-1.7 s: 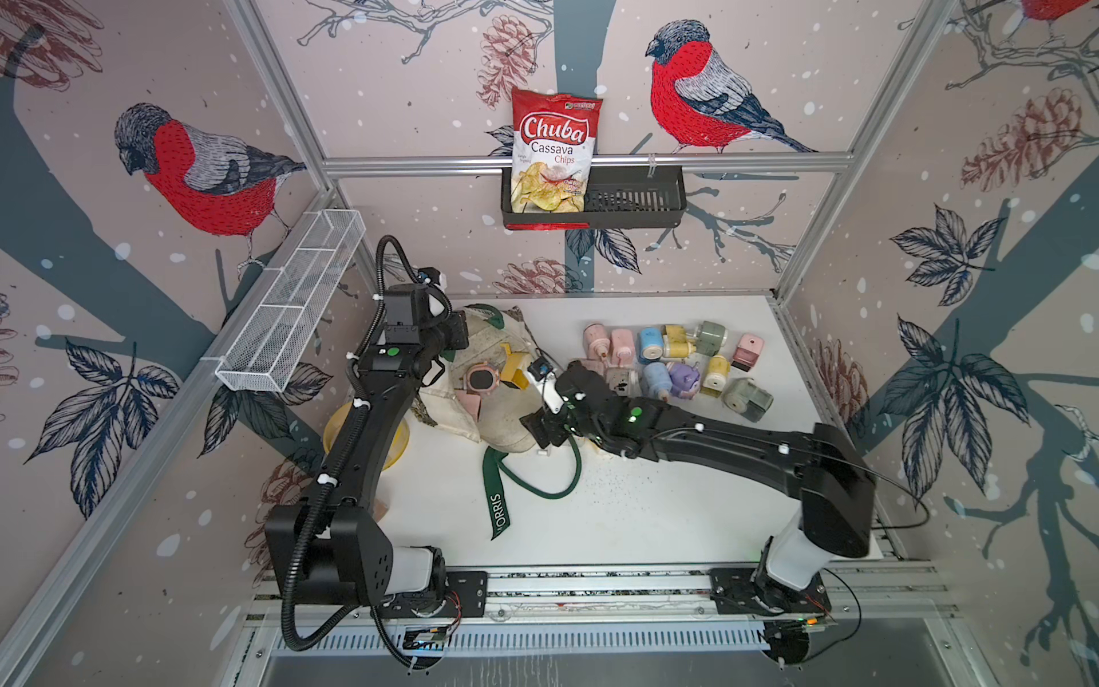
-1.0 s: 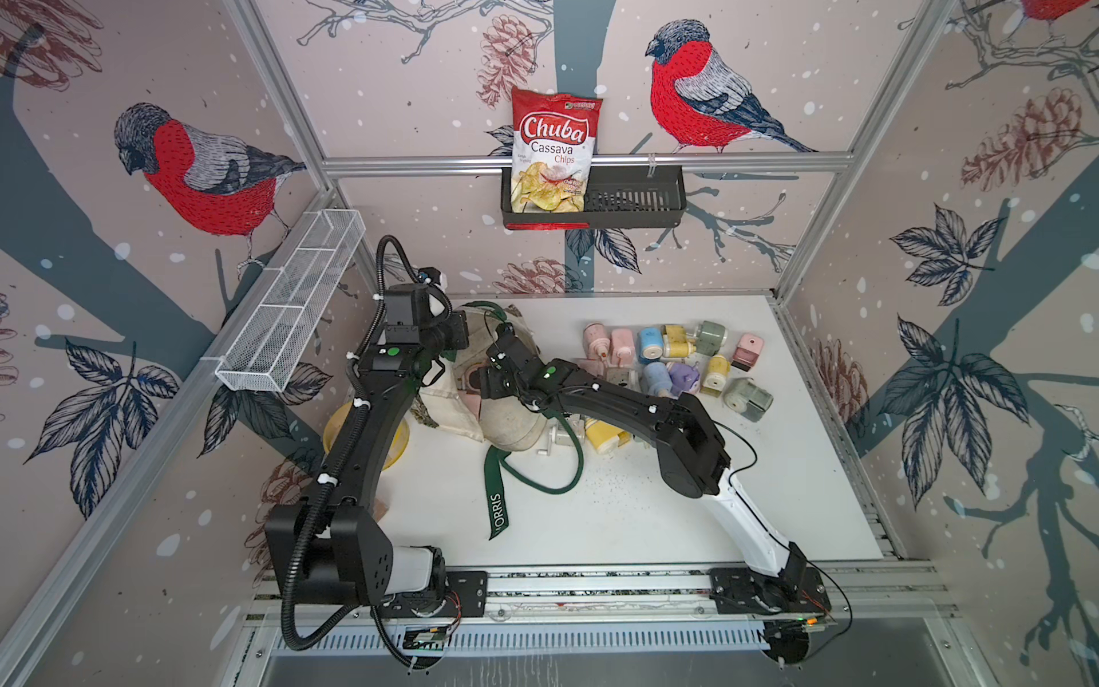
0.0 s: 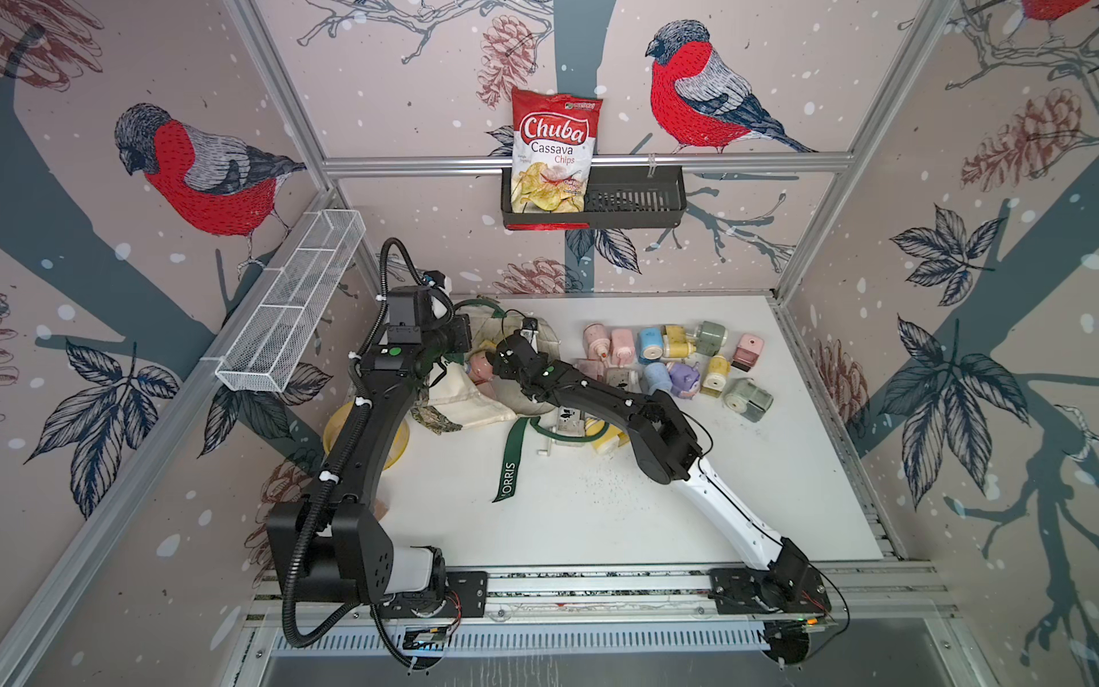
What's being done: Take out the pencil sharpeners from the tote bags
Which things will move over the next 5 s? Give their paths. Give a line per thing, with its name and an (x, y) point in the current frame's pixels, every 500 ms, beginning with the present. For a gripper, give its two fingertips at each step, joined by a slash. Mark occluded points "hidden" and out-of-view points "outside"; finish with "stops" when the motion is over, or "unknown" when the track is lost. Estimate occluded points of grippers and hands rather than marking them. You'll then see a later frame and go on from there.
cream tote bag with green handles: (484, 371) (484, 370) (484, 369) (485, 369) (486, 370) (487, 375) (492, 385) stops
pink boxy pencil sharpener: (483, 368) (484, 366) (485, 364) (487, 368) (490, 377) (484, 384) (476, 397) (470, 405) stops
yellow pencil sharpener: hidden (503, 343) (502, 341) (505, 341) (512, 354) (511, 364) (522, 378) (529, 385) (529, 382) stops
robot's left gripper: (464, 323)/(464, 323) (464, 324)/(464, 324) (463, 321)/(463, 321) (463, 320)/(463, 320) (465, 320)/(465, 320) (464, 320)/(464, 320) (483, 321)/(483, 321) (483, 346)/(483, 346) (483, 345)/(483, 345) stops
robot's right gripper: (501, 354)/(531, 357) (501, 364)/(526, 366) (501, 357)/(517, 358) (506, 353)/(518, 353) (511, 369)/(531, 367) (487, 394)/(509, 387) (449, 435)/(471, 423) (482, 421)/(509, 408) (460, 410)/(489, 389) (455, 407)/(480, 388) (464, 419)/(487, 399)

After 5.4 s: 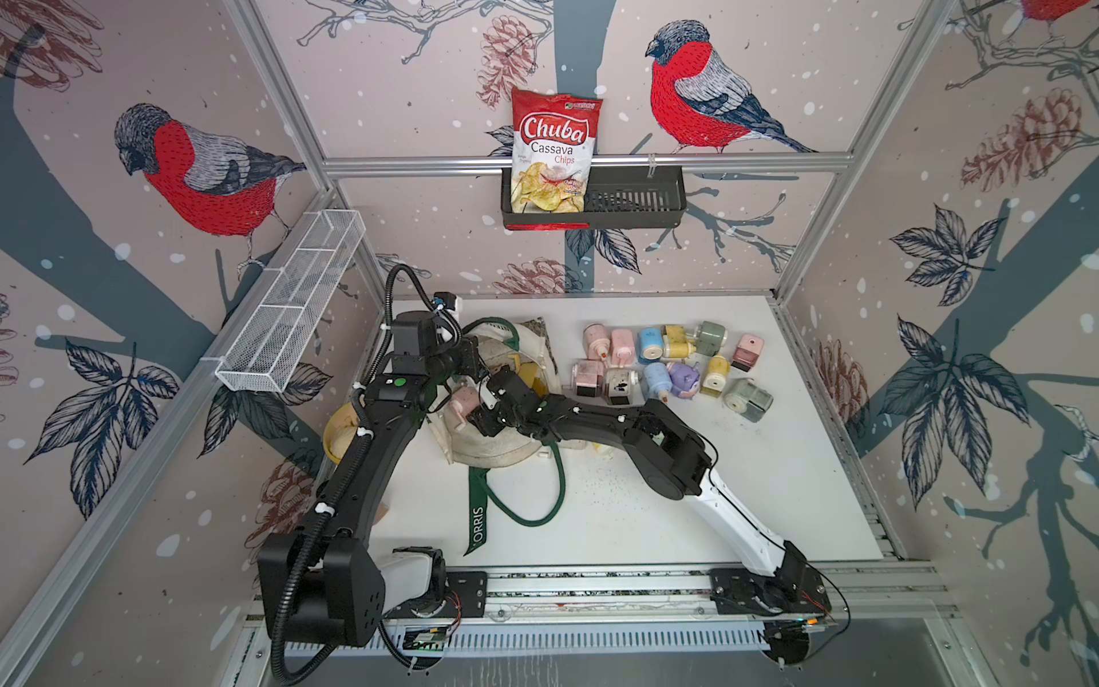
pink boxy pencil sharpener: (465, 404) (470, 409) (494, 412) (517, 415) (614, 398) (692, 406) (715, 423) hidden hidden hidden (726, 431)
robot's right gripper: (469, 417)/(486, 402) (473, 425)/(492, 407) (496, 429)/(517, 410) (515, 440)/(535, 418) (605, 414)/(629, 404) (697, 419)/(723, 430) (707, 431)/(733, 445) (715, 433)/(741, 448) (708, 422)/(745, 441) (644, 397)/(682, 399) (511, 435)/(546, 411)

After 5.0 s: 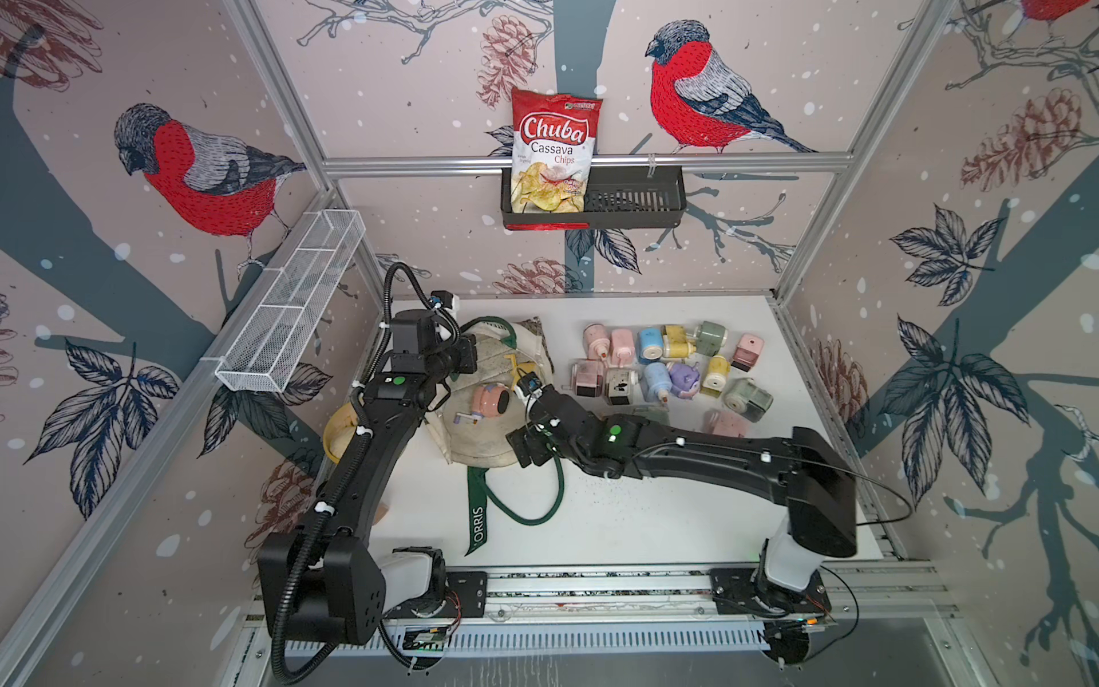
peach round pencil sharpener: (489, 400) (489, 400) (489, 401) (485, 404) (481, 408) (478, 408) (478, 409) (496, 424) (562, 431) (646, 417) (681, 412)
robot's right gripper: (511, 435)/(546, 412) (475, 410)/(507, 382) (476, 399)/(504, 371) (472, 415)/(496, 386) (479, 434)/(501, 403) (475, 422)/(499, 392) (471, 422)/(491, 398) (486, 443)/(507, 414) (545, 454)/(571, 427) (631, 423)/(665, 413) (687, 416)/(722, 423)

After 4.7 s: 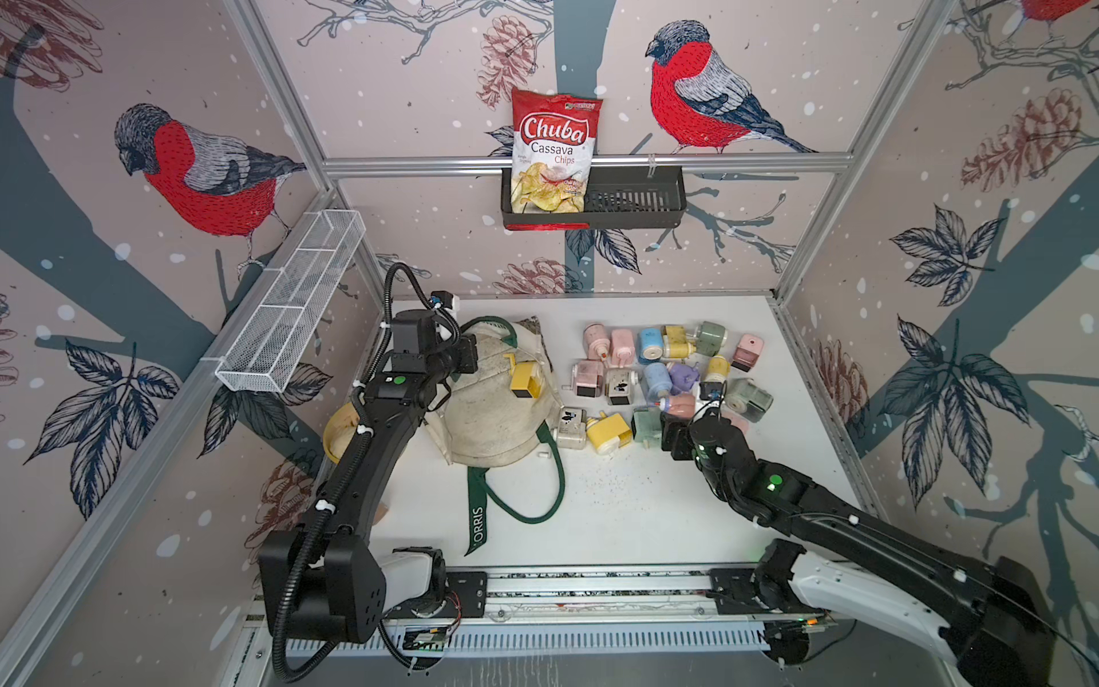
peach round pencil sharpener: (680, 407) (682, 415) (685, 423) (684, 430) (685, 432) hidden (685, 435) stops
robot's right gripper: (662, 414)/(698, 414) (688, 419)/(723, 426) (677, 421)/(710, 427) (672, 430)/(704, 435) (668, 426)/(706, 432) (664, 402)/(701, 406) (542, 443)/(577, 420) (476, 438)/(513, 418) (490, 399)/(525, 386) (510, 379)/(543, 370) (519, 382)/(543, 377)

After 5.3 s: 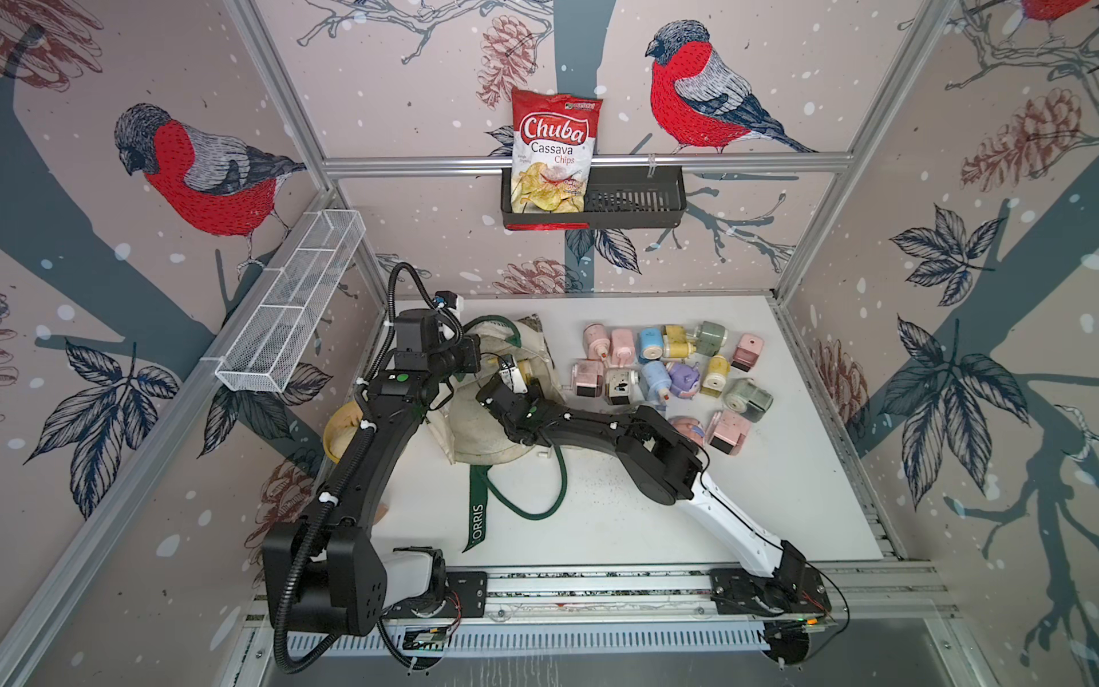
yellow pencil sharpener: (522, 376) (543, 398) (564, 420) (633, 430) (734, 431) (788, 432) (776, 436) (773, 438) hidden hidden (773, 440)
robot's right gripper: (510, 386)/(533, 379) (493, 427)/(515, 412) (538, 458)/(561, 440) (648, 402)/(676, 402) (762, 412)/(785, 432) (774, 444)/(791, 468) (761, 438)/(781, 466) (769, 411)/(796, 443) (629, 396)/(659, 408) (515, 451)/(544, 458) (491, 455)/(518, 465)

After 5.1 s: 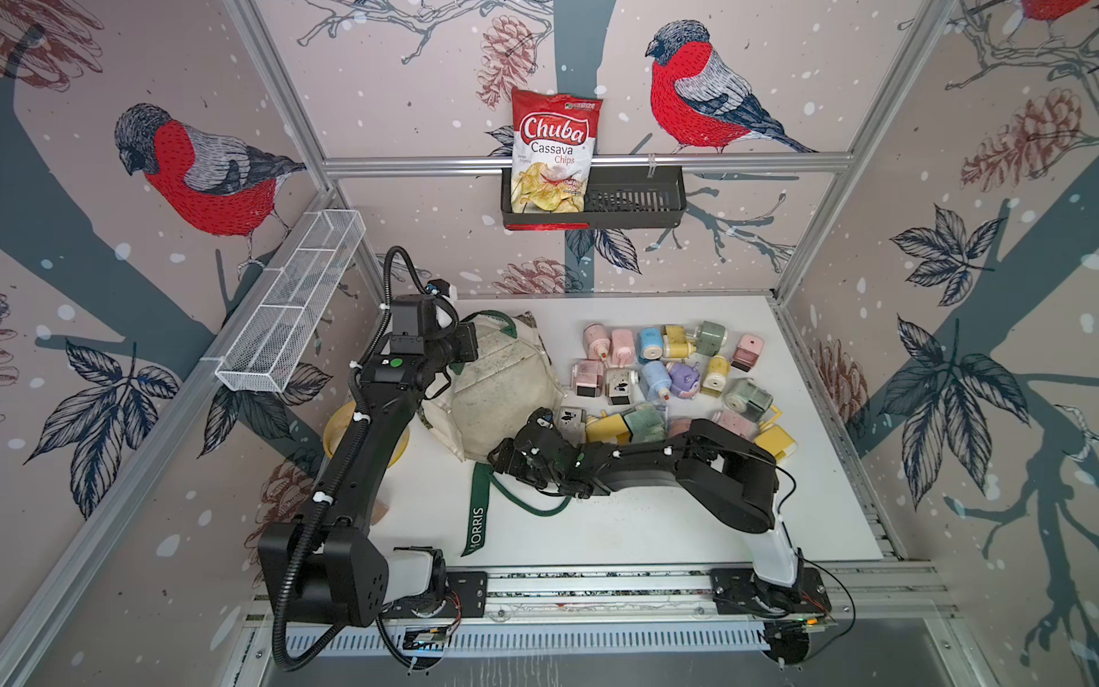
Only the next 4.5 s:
cream tote bag with green handles: (491, 388) (488, 388) (500, 382) (519, 354) stops
robot's left gripper: (474, 333)/(474, 333) (466, 335)/(466, 335) (469, 346)/(469, 346) (482, 343)/(482, 343) (482, 333)/(490, 327) (438, 325)/(472, 314) (408, 388)/(444, 372) (418, 406)/(456, 398) (430, 394)/(468, 392) (427, 384)/(467, 382)
robot's right gripper: (490, 456)/(517, 467) (502, 442)/(514, 448) (510, 391)/(512, 391) (533, 329)/(534, 329) (536, 337)/(538, 337) (542, 323)/(568, 325) (696, 367)/(733, 382) (767, 418)/(807, 442) (749, 378)/(788, 394) (742, 378)/(785, 393)

